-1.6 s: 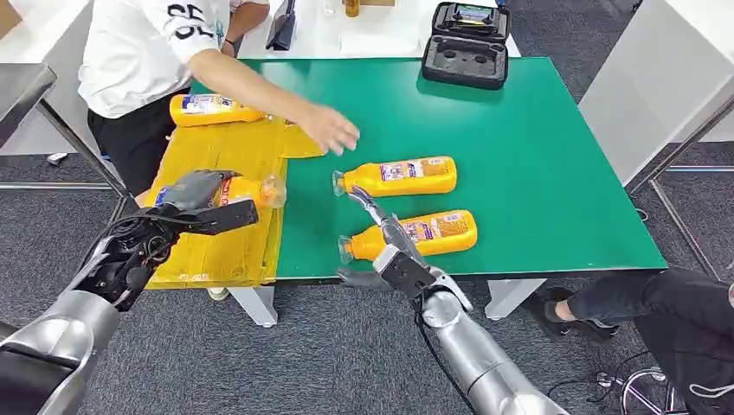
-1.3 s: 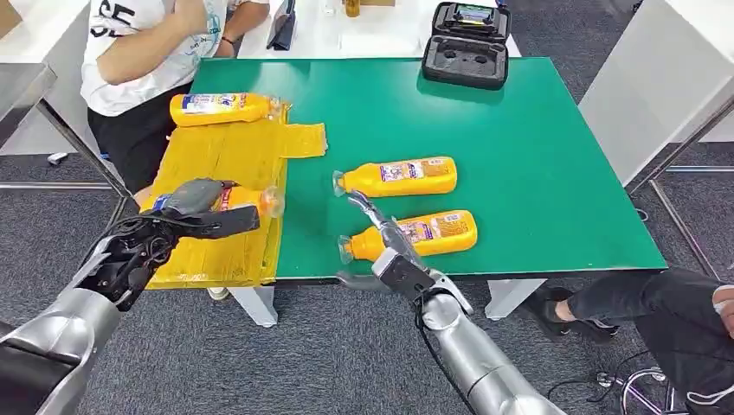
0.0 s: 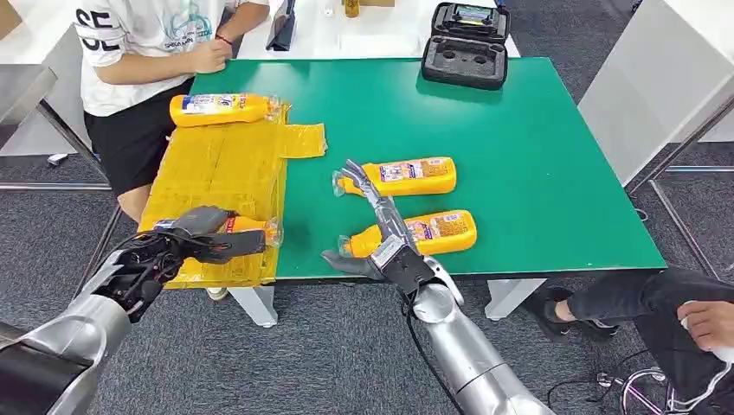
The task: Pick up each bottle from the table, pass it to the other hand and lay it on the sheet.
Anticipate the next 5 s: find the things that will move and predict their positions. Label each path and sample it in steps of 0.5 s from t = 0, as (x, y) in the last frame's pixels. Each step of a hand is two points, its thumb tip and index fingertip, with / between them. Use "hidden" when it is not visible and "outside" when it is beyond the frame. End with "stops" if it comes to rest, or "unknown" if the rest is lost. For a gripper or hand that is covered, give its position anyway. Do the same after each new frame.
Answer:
orange detergent bottle: (211, 235) (210, 239) (209, 243) (207, 245) stops
left robot hand: (224, 259)/(234, 213) (224, 263)/(237, 212) (224, 267)/(241, 211) (230, 266)/(241, 212) (233, 245)/(242, 199) (223, 190)/(207, 145) (209, 194)/(170, 156) (224, 207)/(169, 167) (230, 210)/(171, 167) (228, 211)/(169, 171) (227, 212)/(167, 174)
right robot hand: (322, 253)/(345, 163) (321, 256)/(343, 167) (320, 259)/(339, 172) (319, 261)/(337, 174) (320, 266)/(337, 176) (321, 266)/(337, 178) (354, 230)/(364, 153) (392, 226)/(389, 160) (414, 242)/(405, 182) (430, 254)/(423, 196) (444, 264)/(438, 206)
human hand on the left: (224, 42)/(232, 53) (225, 43)/(233, 52) (226, 44)/(234, 52) (239, 16)/(252, 26) (257, 28)/(268, 33) stops
second person's hand: (679, 311)/(689, 322) (677, 311)/(689, 322) (676, 311)/(690, 321) (688, 307)/(701, 319) (699, 303)/(708, 318) (724, 293)/(718, 318) outside outside outside outside (729, 311)/(723, 331)

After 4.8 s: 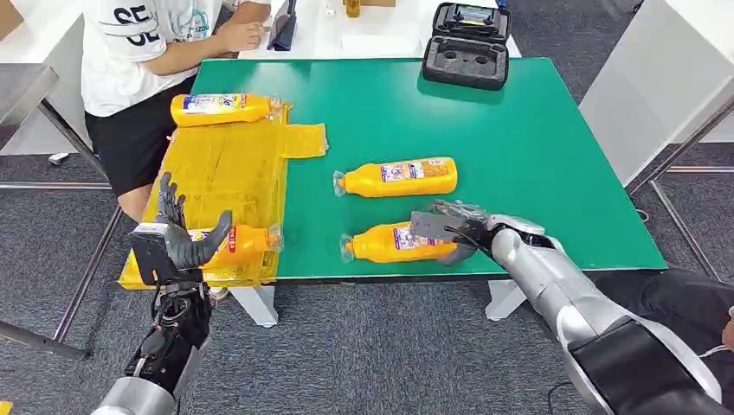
orange detergent bottle: (412, 241) (412, 232) (413, 230) (412, 229) (394, 215) (364, 194) (329, 181) (290, 200) (289, 203) (277, 220) (273, 229)
left robot hand: (227, 212)/(167, 173) (227, 212)/(166, 174) (232, 213)/(172, 175) (235, 219)/(178, 181) (235, 223)/(181, 183) (232, 226)/(182, 181) (238, 230)/(191, 180) (273, 239)/(227, 183) (292, 249)/(255, 189) (313, 253)/(292, 177) (306, 254)/(300, 183)
right robot hand: (440, 261)/(434, 204) (450, 267)/(444, 210) (454, 268)/(447, 210) (452, 264)/(451, 213) (432, 254)/(437, 203) (400, 240)/(411, 185) (366, 234)/(382, 177) (328, 258)/(350, 201) (328, 262)/(349, 205) (318, 277)/(338, 219) (314, 288)/(334, 229)
human hand on the left: (256, 23)/(267, 30) (256, 23)/(267, 30) (256, 23)/(267, 30) (258, 22)/(271, 28) (259, 21)/(272, 27) (258, 19)/(271, 25) (259, 17)/(271, 23) (260, 14)/(272, 21) (250, 21)/(261, 29) (222, 40)/(230, 49) (180, 159)/(168, 171)
second person's hand: (729, 312)/(724, 331) (729, 311)/(723, 331) (719, 310)/(714, 330) (715, 309)/(711, 329) outside outside outside outside outside outside outside

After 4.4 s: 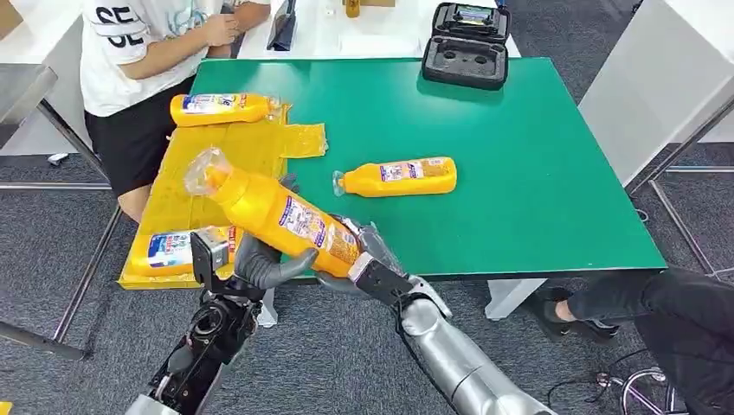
orange detergent bottle: (203, 248) (203, 248) (209, 234) (214, 188) (217, 138) (218, 131) stops
orange detergent bottle: (278, 218) (274, 227) (274, 234) (276, 238) (276, 238) (252, 223) (224, 207) (218, 195) (217, 190) (204, 212) (210, 237)
orange detergent bottle: (397, 178) (397, 178) (397, 178) (397, 178) (397, 178) (397, 178) (401, 209) (404, 235) stops
left robot hand: (314, 252)/(290, 175) (307, 254)/(299, 181) (305, 257)/(304, 191) (307, 261)/(302, 204) (307, 260)/(295, 211) (286, 240)/(269, 197) (258, 223)/(219, 193) (238, 213)/(201, 184) (215, 215)/(212, 169) (200, 240)/(210, 188) (209, 261)/(220, 215)
right robot hand: (319, 275)/(338, 217) (315, 285)/(335, 227) (312, 292)/(331, 234) (309, 296)/(326, 237) (309, 297)/(322, 232) (328, 275)/(330, 212) (355, 252)/(346, 196) (360, 250)/(356, 188) (345, 264)/(353, 188) (340, 271)/(347, 191) (342, 271)/(347, 192)
human hand on the left: (231, 16)/(242, 25) (188, 136)/(180, 146) (179, 191)/(170, 210) (188, 166)/(182, 190) (201, 112)/(195, 135) (300, 138)/(291, 157) (367, 200)/(358, 221) (334, 157)/(333, 176) (219, 51)/(226, 63) (142, 55)/(147, 70) (152, 50)/(154, 62)
human hand on the right: (210, 55)/(211, 63) (212, 55)/(213, 63) (214, 55)/(214, 63) (216, 55)/(214, 63) (215, 55)/(214, 63) (214, 55)/(213, 63) outside outside outside (205, 59)/(211, 66) (177, 57)/(186, 65)

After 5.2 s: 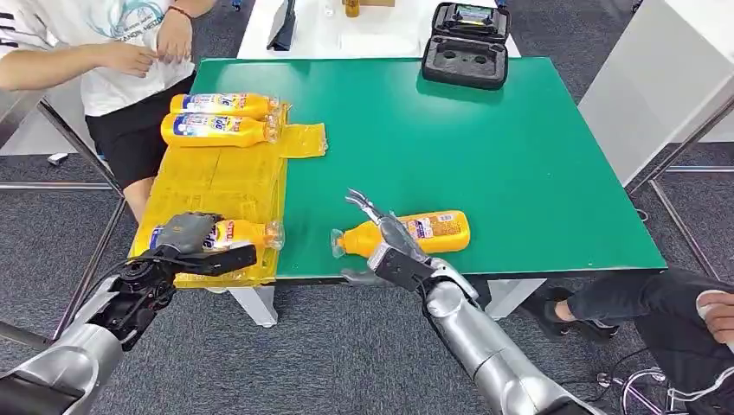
orange detergent bottle: (210, 238) (212, 238) (213, 237) (213, 239) (212, 241) (213, 241) (213, 242) (213, 242) (214, 237) (213, 213) (209, 168)
left robot hand: (210, 263)/(220, 216) (211, 263)/(221, 216) (214, 264)/(232, 205) (213, 267)/(232, 208) (212, 269)/(232, 211) (221, 271)/(235, 213) (228, 252)/(245, 195) (228, 245)/(247, 186) (231, 203)/(195, 133) (227, 200)/(169, 140) (227, 202)/(169, 145)
right robot hand: (343, 272)/(347, 193) (343, 275)/(347, 196) (342, 277)/(346, 199) (343, 280)/(349, 203) (344, 282)/(351, 206) (344, 284)/(352, 209) (348, 287)/(356, 213) (351, 288)/(360, 214) (370, 246)/(377, 172) (408, 218)/(407, 150) (428, 236)/(420, 175)
human hand on the left: (156, 53)/(153, 64) (135, 104)/(131, 114) (133, 116)/(128, 125) (132, 115)/(127, 124) (131, 115)/(126, 124) (131, 112)/(127, 122) (131, 114)/(126, 123) (125, 115)/(121, 125) stops
human hand on the right: (159, 52)/(167, 62) (107, 60)/(111, 77) (84, 78)/(89, 93) (102, 142)/(99, 157) (119, 206)/(108, 221) (116, 220)/(104, 238) (103, 219)/(93, 237) (147, 208)/(134, 224) (160, 211)/(144, 232) (188, 188)/(157, 213) (178, 144)/(162, 170)
second person's hand: (700, 301)/(706, 316) (689, 303)/(698, 316) (685, 307)/(696, 320) (704, 306)/(712, 318) (724, 305)/(727, 315) outside outside outside outside outside outside

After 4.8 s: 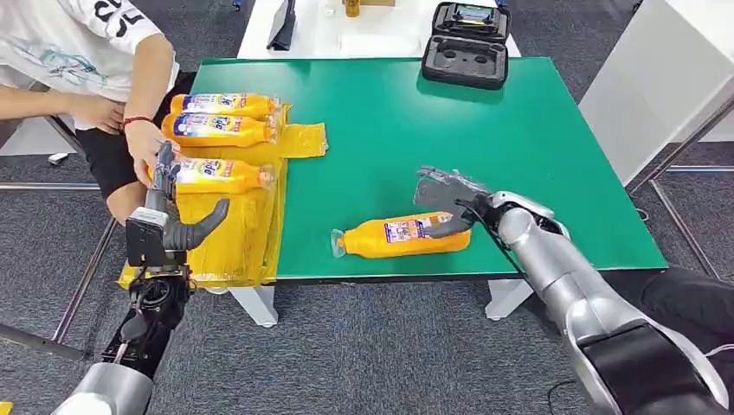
orange detergent bottle: (209, 177) (209, 156) stops
orange detergent bottle: (404, 235) (404, 235) (404, 236) (404, 237) (403, 234) (403, 232) (387, 197) (377, 171) (363, 173) (335, 196) (308, 219)
left robot hand: (226, 202)/(167, 143) (228, 203)/(171, 147) (236, 204)/(182, 148) (244, 205)/(193, 149) (245, 207)/(194, 153) (247, 210)/(196, 157) (244, 218)/(196, 167) (242, 225)/(201, 174) (249, 232)/(218, 177) (268, 242)/(244, 182) (288, 251)/(270, 187)
right robot hand: (428, 233)/(420, 170) (429, 242)/(420, 182) (432, 252)/(424, 194) (435, 263)/(428, 205) (436, 261)/(431, 209) (437, 259)/(434, 213) (428, 235)/(422, 185) (414, 220)/(416, 166) (392, 227)/(407, 172) (368, 247)/(382, 193) (344, 268)/(356, 213)
human hand on the left: (126, 109)/(124, 125) (126, 110)/(124, 125) (130, 107)/(127, 120) (133, 104)/(130, 116) (142, 140)/(130, 158) (151, 177)/(131, 199) (152, 182)/(136, 207) stops
human hand on the right: (178, 149)/(161, 179) (179, 136)/(163, 157) (133, 107)/(127, 124) (87, 77)/(91, 91) (128, 76)/(134, 85) (169, 75)/(178, 80) (171, 77)/(180, 83) stops

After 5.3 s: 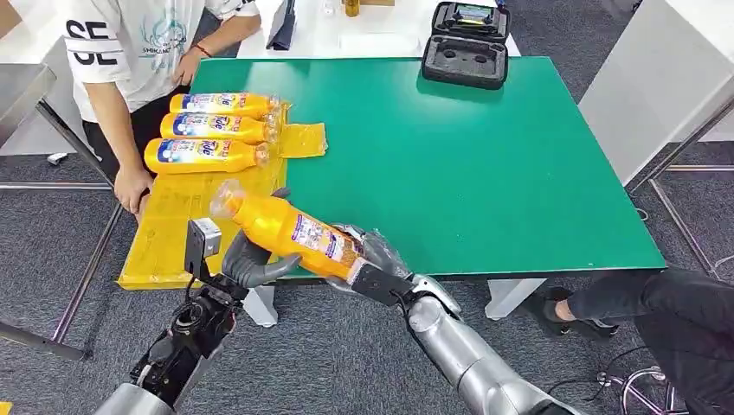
orange detergent bottle: (291, 233) (292, 234) (293, 235) (292, 238) (289, 244) (285, 245) (262, 226) (207, 188) (194, 202) (193, 217) (195, 220)
left robot hand: (299, 257)/(286, 190) (302, 254)/(288, 189) (304, 251)/(291, 187) (304, 251)/(294, 192) (302, 256)/(298, 208) (296, 253)/(293, 211) (273, 231)/(261, 193) (226, 207)/(206, 160) (204, 232)/(211, 176) (200, 246)/(219, 193) (204, 246)/(223, 198)
right robot hand: (329, 280)/(341, 226) (329, 281)/(341, 228) (328, 283)/(341, 230) (327, 287)/(338, 232) (325, 295)/(328, 232) (331, 290)/(328, 222) (344, 272)/(336, 211) (363, 253)/(370, 190) (359, 251)/(390, 167) (348, 254)/(385, 165) (342, 256)/(374, 169)

